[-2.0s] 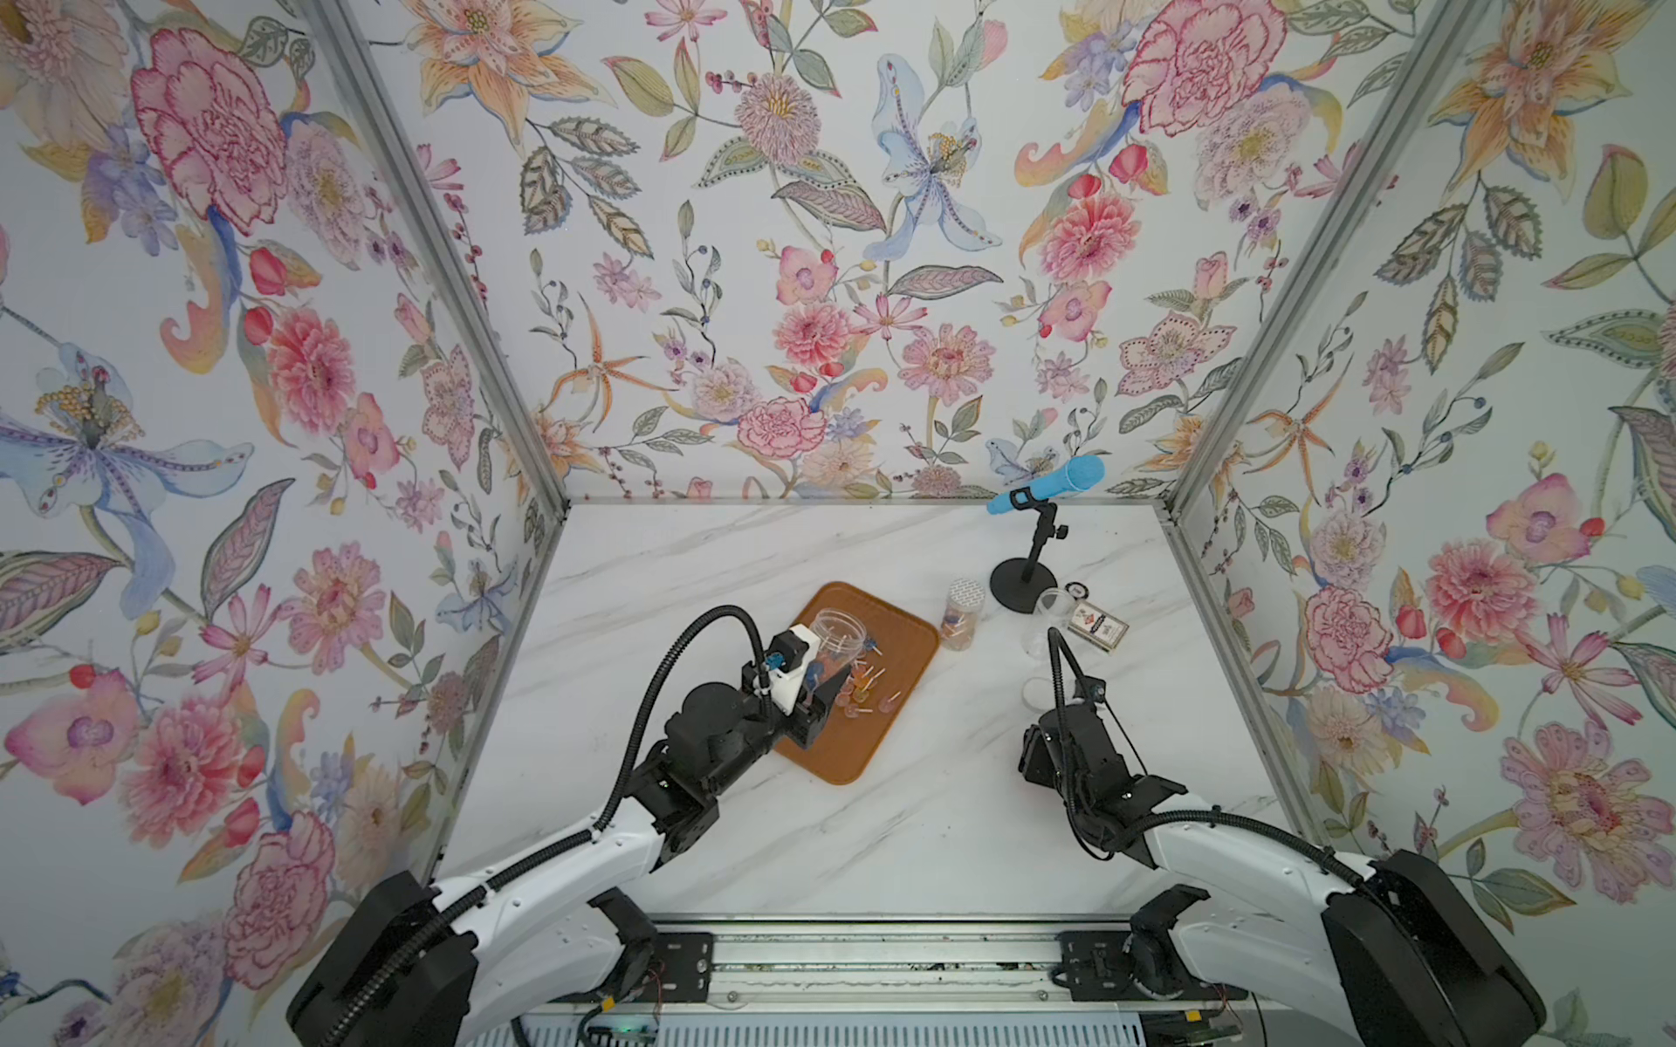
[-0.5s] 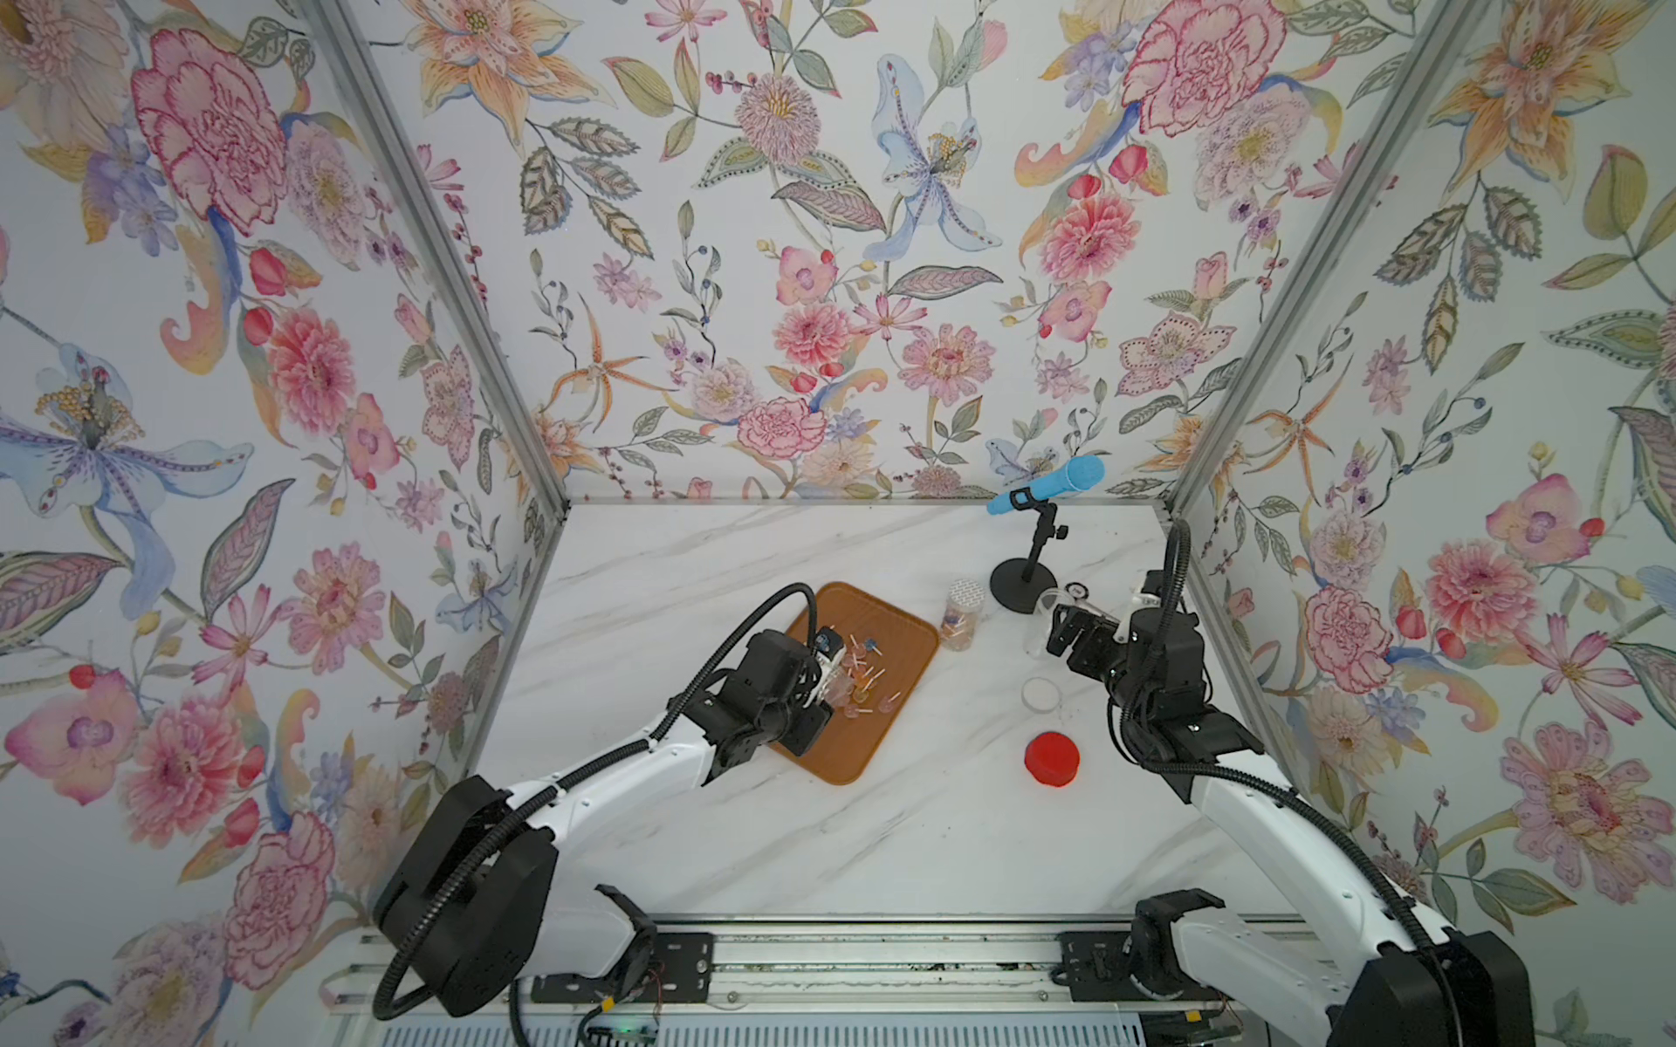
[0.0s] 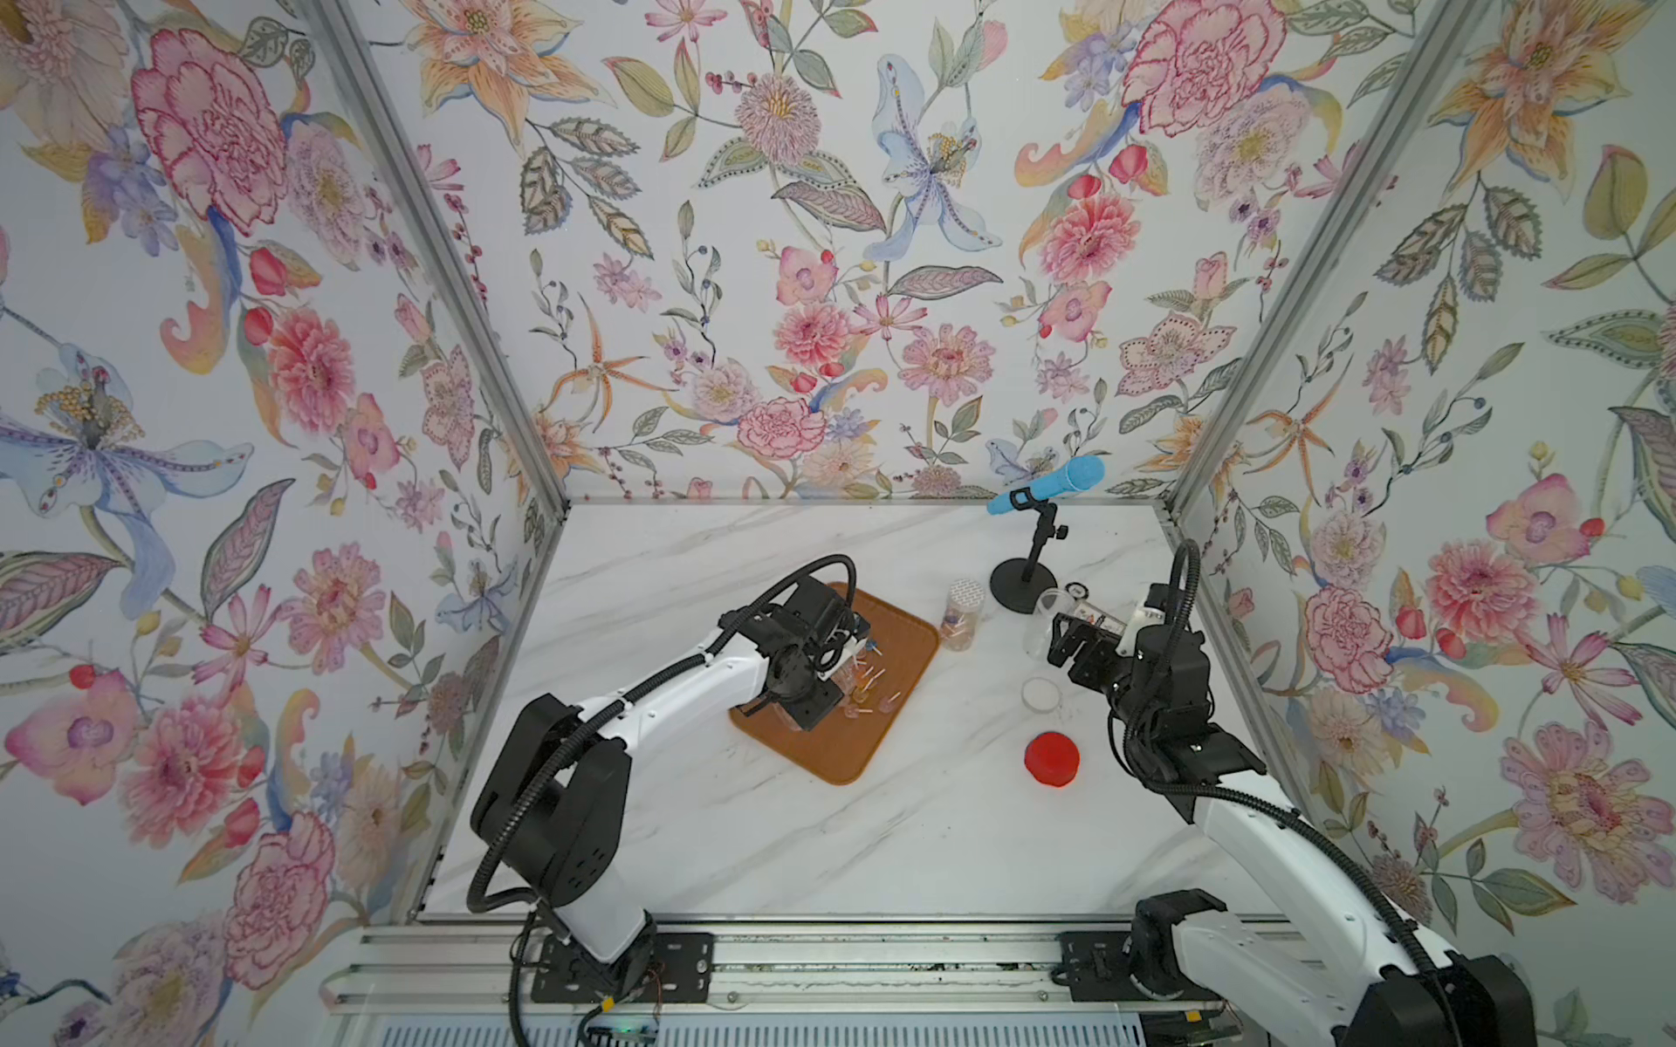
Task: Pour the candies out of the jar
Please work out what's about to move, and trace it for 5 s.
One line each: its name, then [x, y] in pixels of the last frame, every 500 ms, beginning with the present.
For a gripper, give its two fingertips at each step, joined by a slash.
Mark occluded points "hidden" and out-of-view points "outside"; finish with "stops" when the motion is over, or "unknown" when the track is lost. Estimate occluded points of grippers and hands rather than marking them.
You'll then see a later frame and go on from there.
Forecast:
clear plastic jar: [799, 681] [784, 688] [771, 706] [782, 709] [783, 702] [805, 679] [848, 627] [858, 625] [860, 632] [873, 626] [928, 624]
robot's left gripper: [800, 686]/[824, 711] [778, 670]/[801, 698] [763, 684]/[782, 716] [767, 686]/[779, 720] [759, 674]/[772, 709] [778, 651]/[793, 684] [832, 594]/[859, 622] [847, 614]/[875, 645] [850, 619]/[877, 651] [849, 620]/[877, 653] [801, 614]/[861, 665]
robot's right gripper: [1060, 616]/[1117, 638] [1062, 618]/[1117, 642] [1064, 614]/[1117, 639] [1057, 618]/[1108, 644] [1054, 616]/[1103, 643] [1034, 621]/[1080, 645] [969, 582]/[1005, 585] [897, 603]/[928, 592] [850, 627]/[881, 609] [849, 632]/[868, 622] [922, 602]/[947, 600]

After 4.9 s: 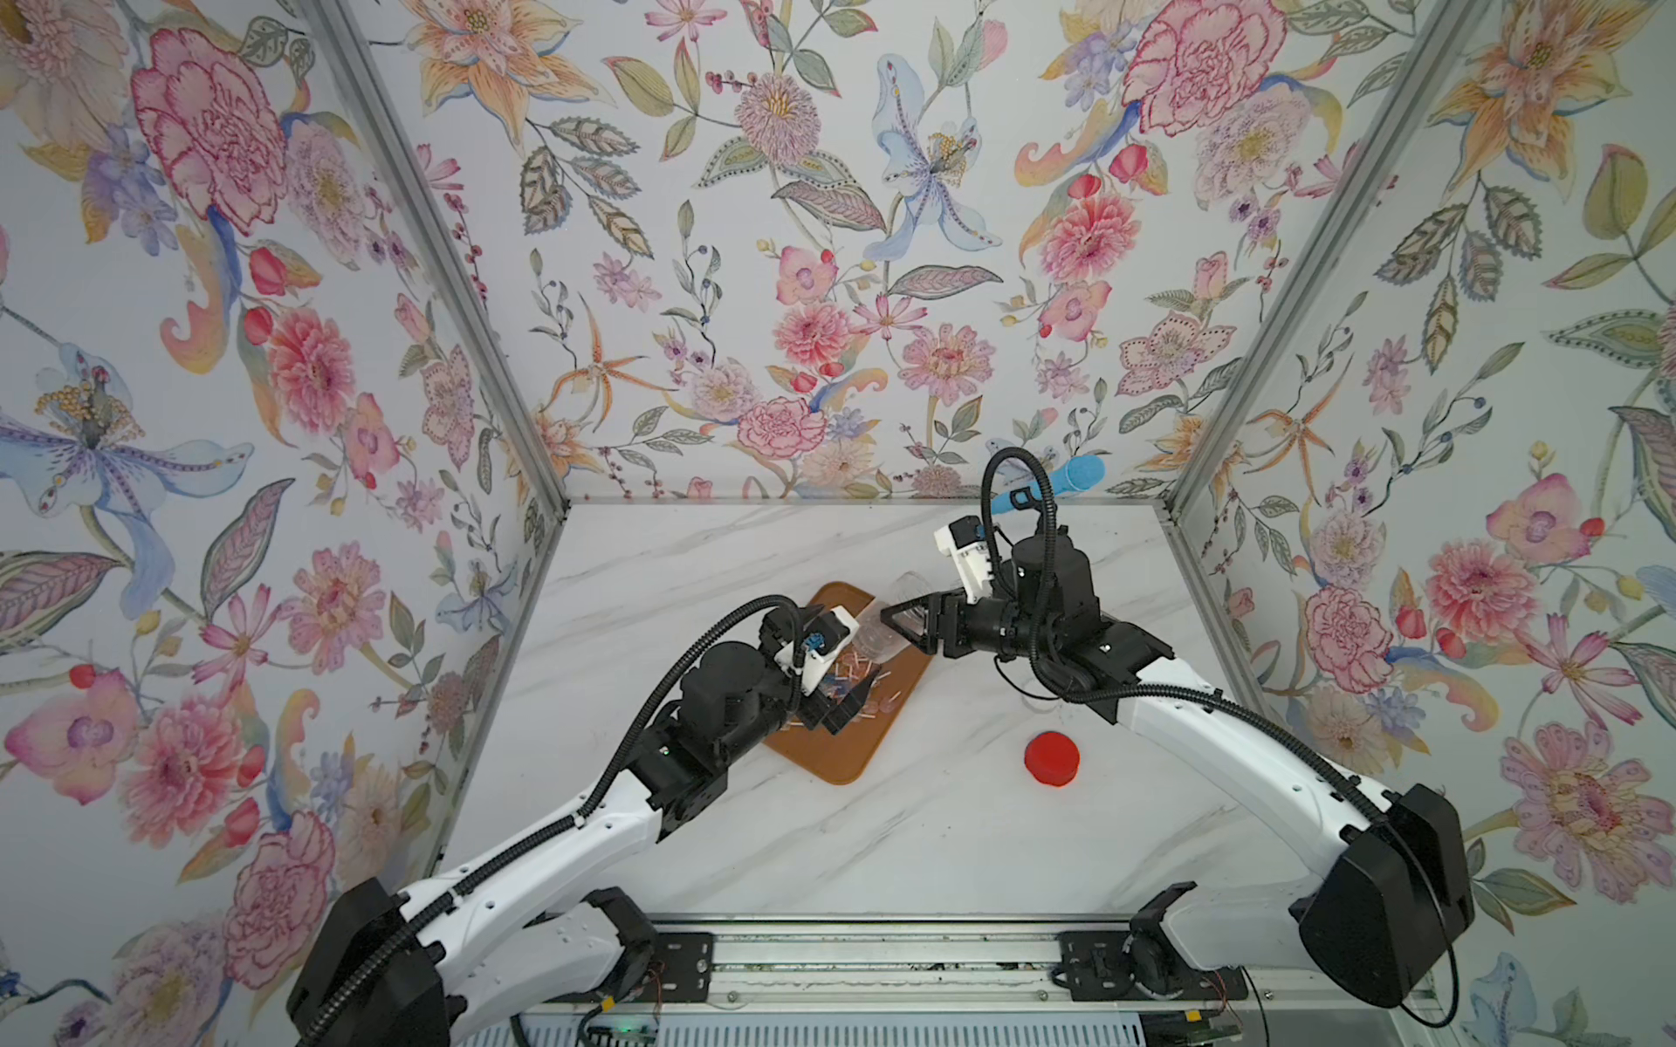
clear plastic jar: [888, 620] [1038, 634] [1092, 677] stops
clear jar of lollipop candies: [961, 620] [961, 620] [961, 620] [961, 620] [961, 620] [961, 620] [960, 620] [957, 618] [938, 617] [894, 619] [877, 612]
robot's left gripper: [823, 609]/[877, 667] [751, 623]/[822, 650] [743, 622]/[816, 642] [742, 625]/[814, 644] [710, 630]/[781, 637] [686, 639]/[756, 637] [681, 647]/[750, 644] [691, 645]/[759, 646] [741, 624]/[800, 641] [820, 603]/[864, 652] [859, 587]/[892, 640]
robot's right gripper: [886, 612]/[908, 606] [1023, 621]/[1060, 628] [1097, 670]/[1134, 687] [1085, 667]/[1128, 688] [1069, 608]/[1135, 629] [960, 573]/[1015, 577] [940, 582]/[985, 582] [940, 588]/[972, 587] [930, 572]/[961, 570] [901, 575]/[919, 574] [883, 572]/[892, 572]

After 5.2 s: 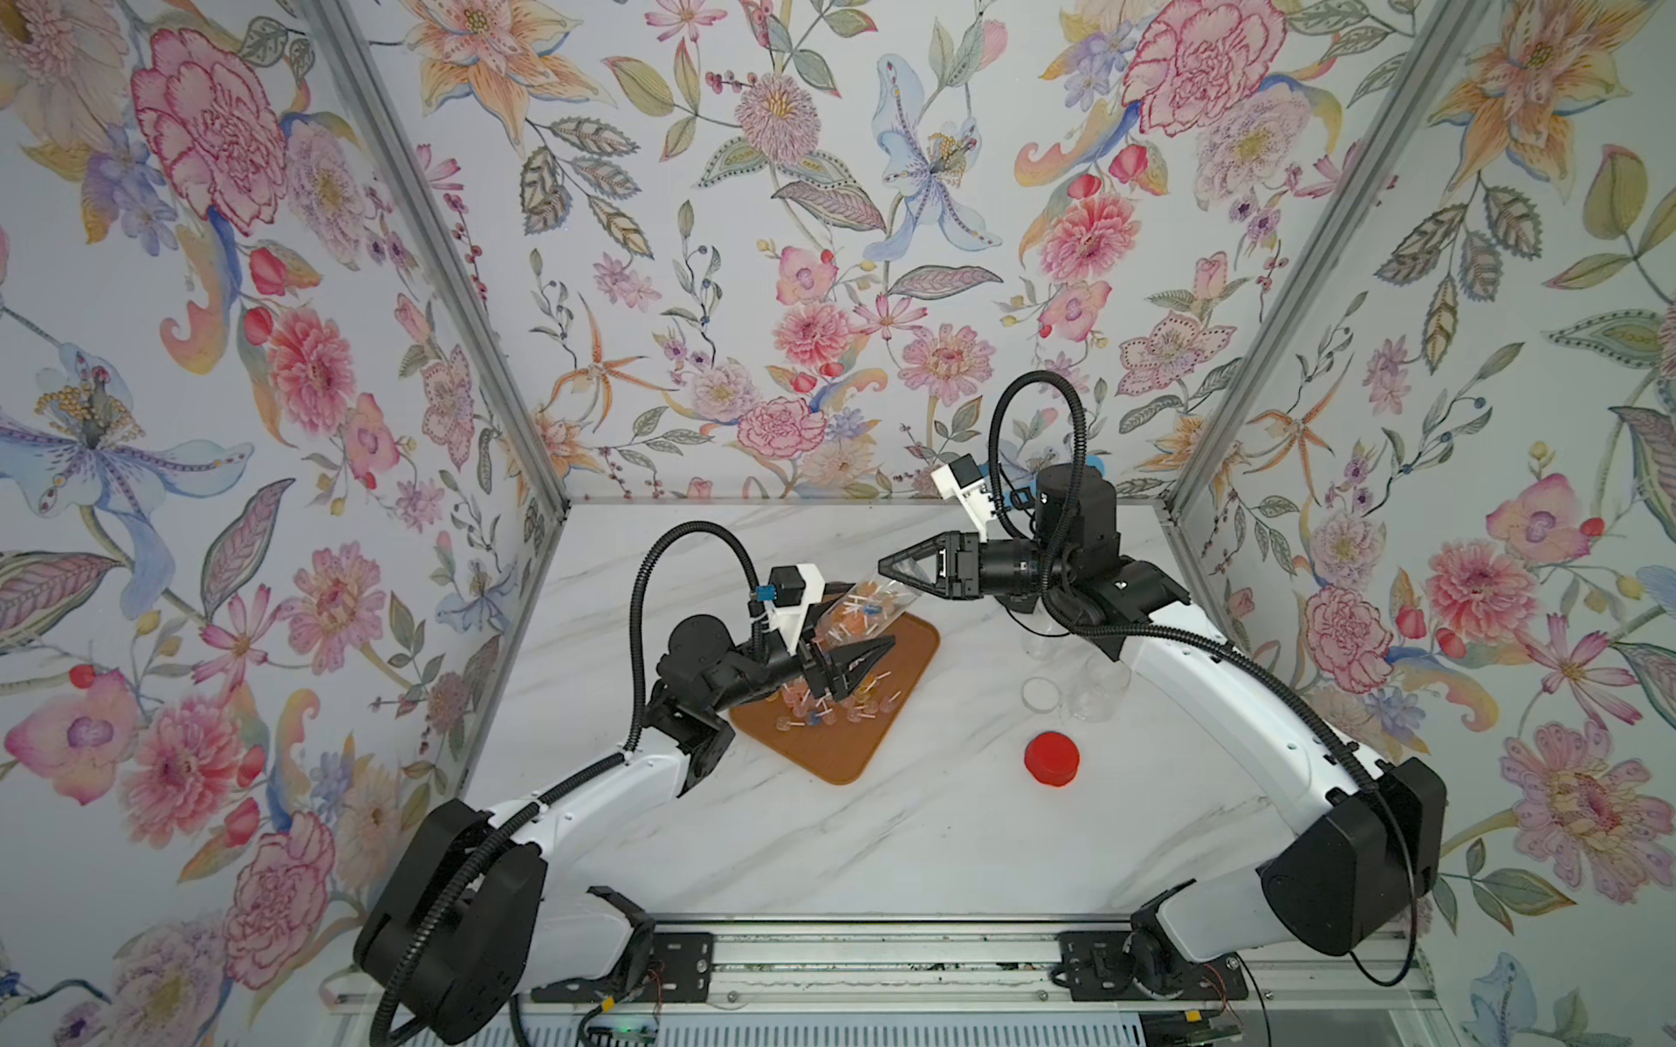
clear jar of lollipop candies: [872, 610] [870, 615] [867, 615] [864, 611] [856, 609] [841, 615] [830, 618] [828, 616] [829, 612] [843, 607] [843, 606]
robot's left gripper: [863, 590]/[894, 640] [864, 592]/[890, 635] [868, 599]/[889, 632] [867, 600]/[888, 631] [838, 606]/[869, 633] [824, 609]/[858, 635] [819, 610]/[853, 635] [816, 609]/[852, 633] [823, 600]/[857, 625] [844, 596]/[871, 626] [819, 592]/[854, 619]
robot's right gripper: [884, 569]/[892, 568] [883, 575]/[890, 575] [880, 577]/[887, 577] [877, 565]/[893, 565] [875, 551]/[904, 563] [852, 566]/[877, 576] [834, 572]/[857, 581] [835, 559]/[854, 568] [835, 556]/[846, 555] [849, 560]/[858, 545] [857, 546]/[891, 545]

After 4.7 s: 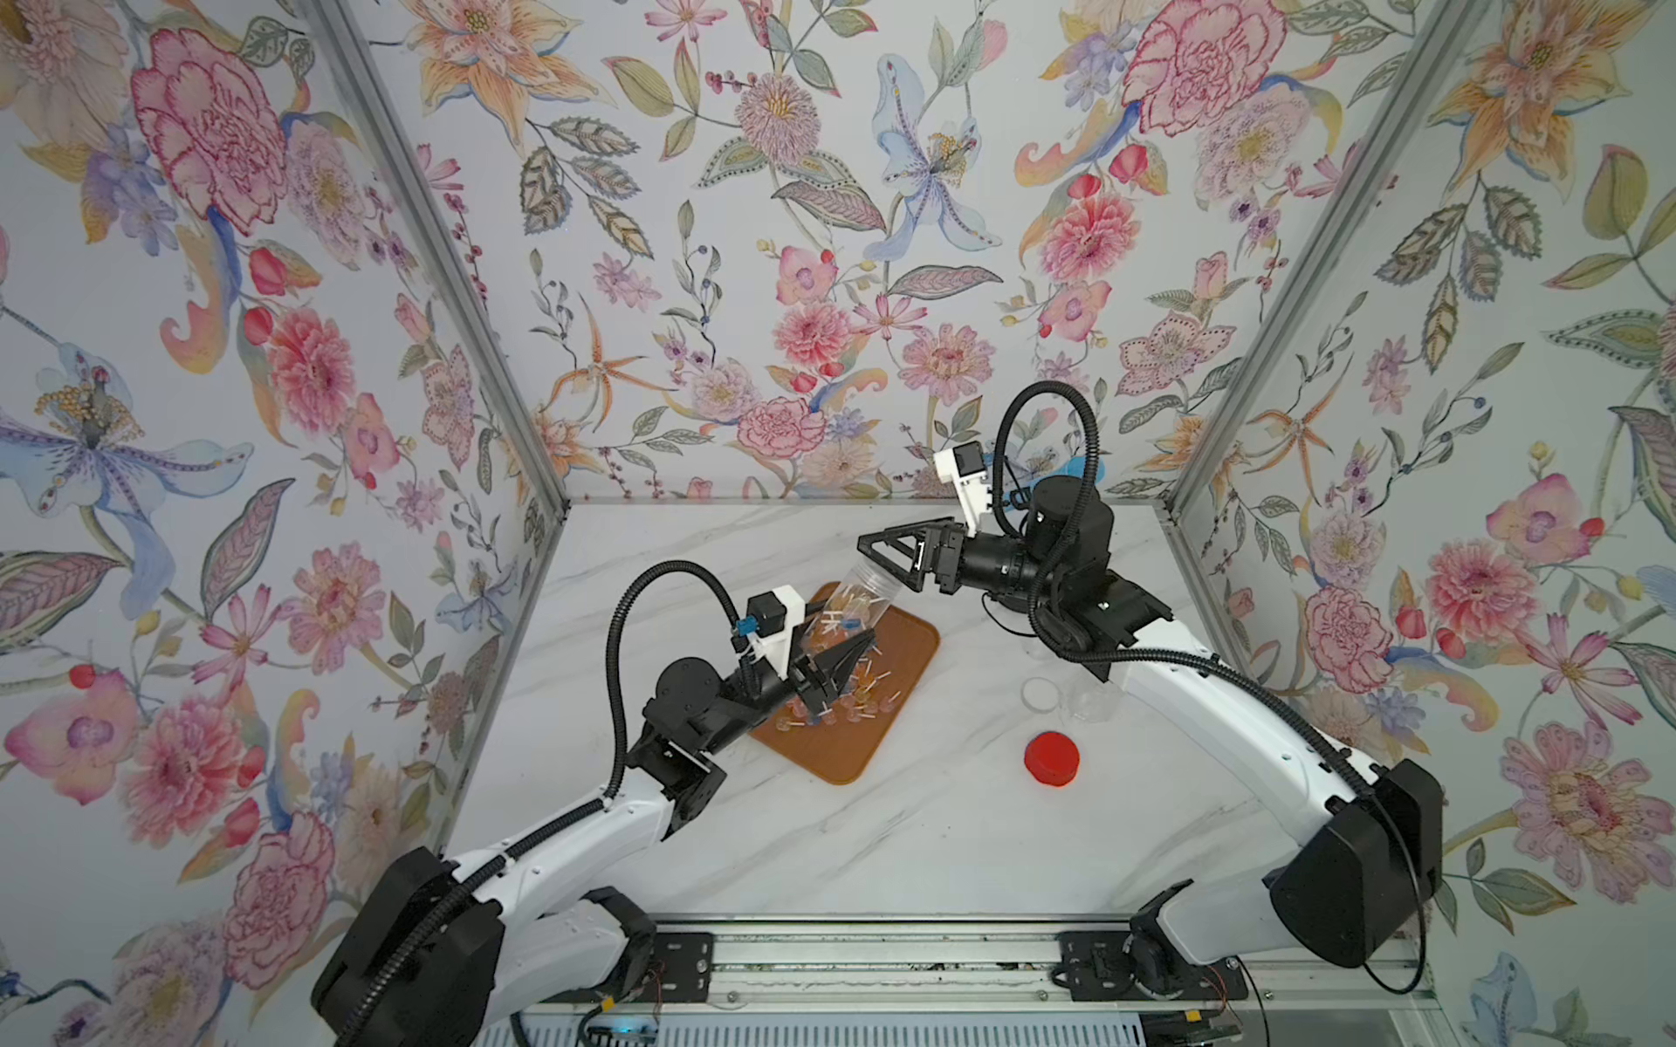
robot's left gripper: [843, 601]/[871, 631] [815, 593]/[850, 619] [810, 599]/[847, 624] [810, 598]/[846, 624] [843, 595]/[870, 627] [830, 595]/[861, 623] [814, 594]/[849, 621] [809, 597]/[845, 623] [835, 583]/[866, 613] [839, 589]/[870, 621] [824, 591]/[858, 620]
robot's right gripper: [864, 546]/[886, 534] [841, 554]/[873, 556] [831, 553]/[852, 556] [830, 553]/[848, 553] [860, 569]/[866, 552] [874, 538]/[904, 530] [828, 549]/[856, 552] [826, 550]/[846, 551] [846, 553]/[850, 535] [855, 552]/[870, 527] [858, 536]/[885, 533]

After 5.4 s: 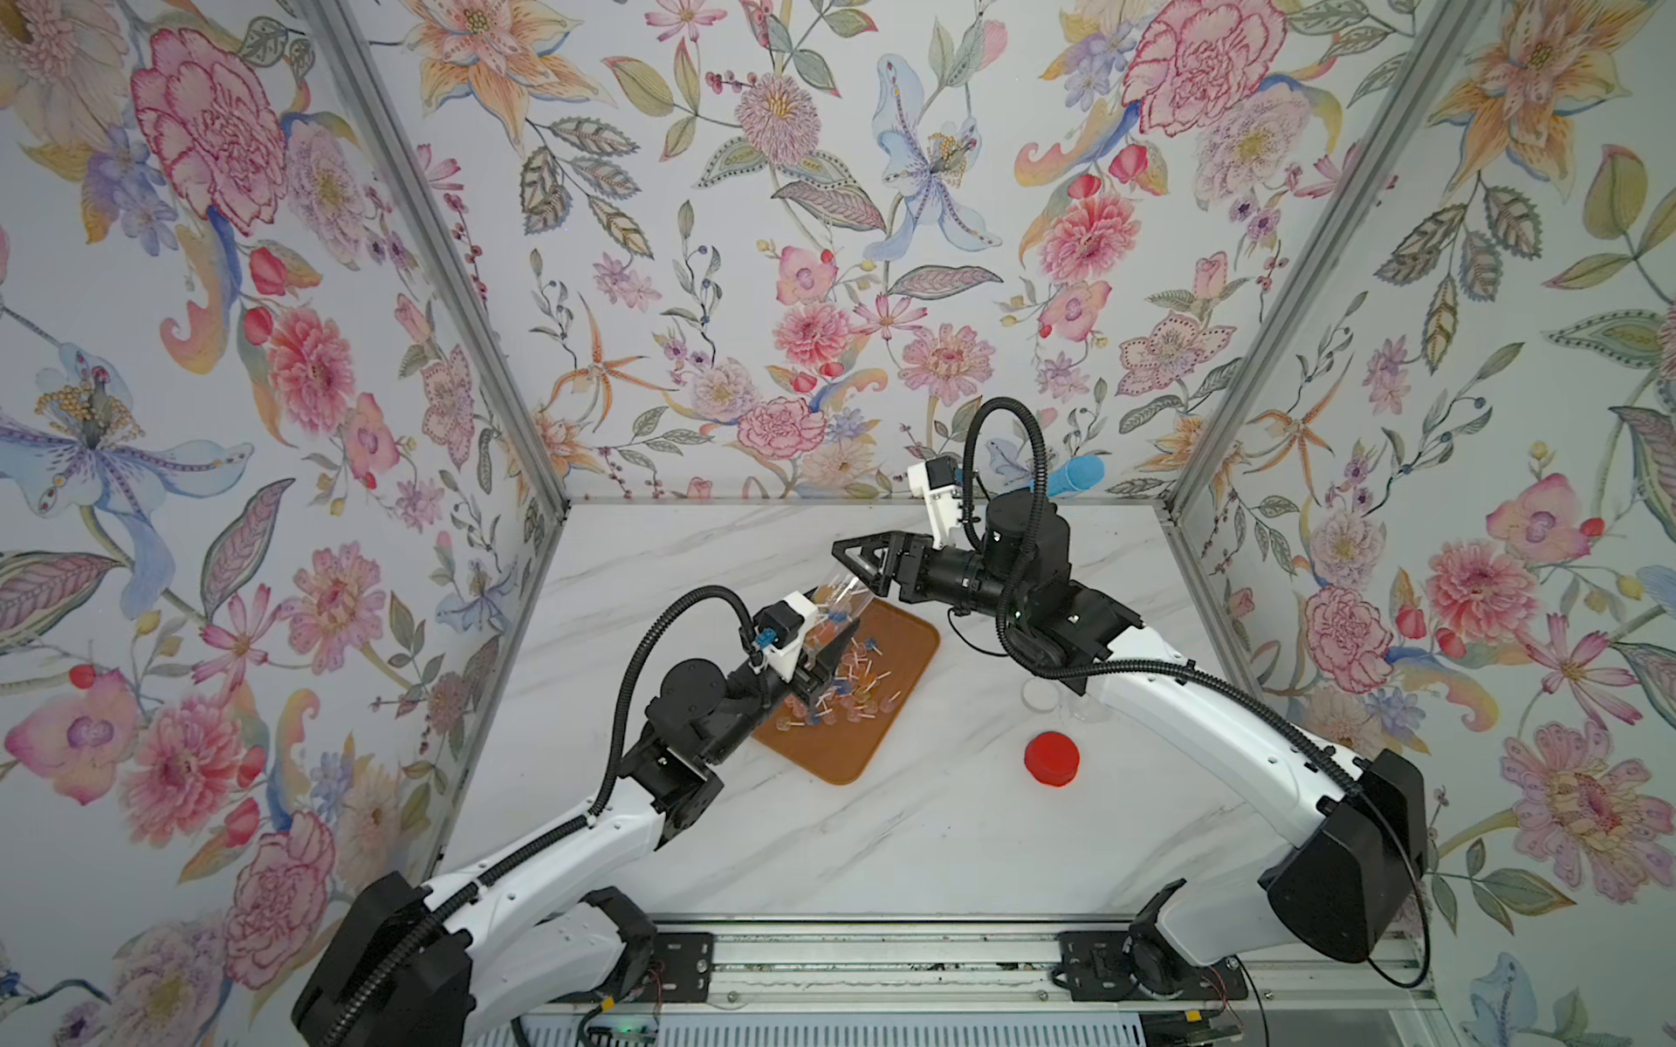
robot's right gripper: [840, 547]/[865, 546] [844, 541]/[865, 542] [845, 545]/[860, 546] [841, 547]/[863, 548] [845, 550]/[859, 547] [871, 565]/[869, 540] [882, 530]/[899, 511] [861, 530]/[886, 531] [851, 536]/[871, 536] stops

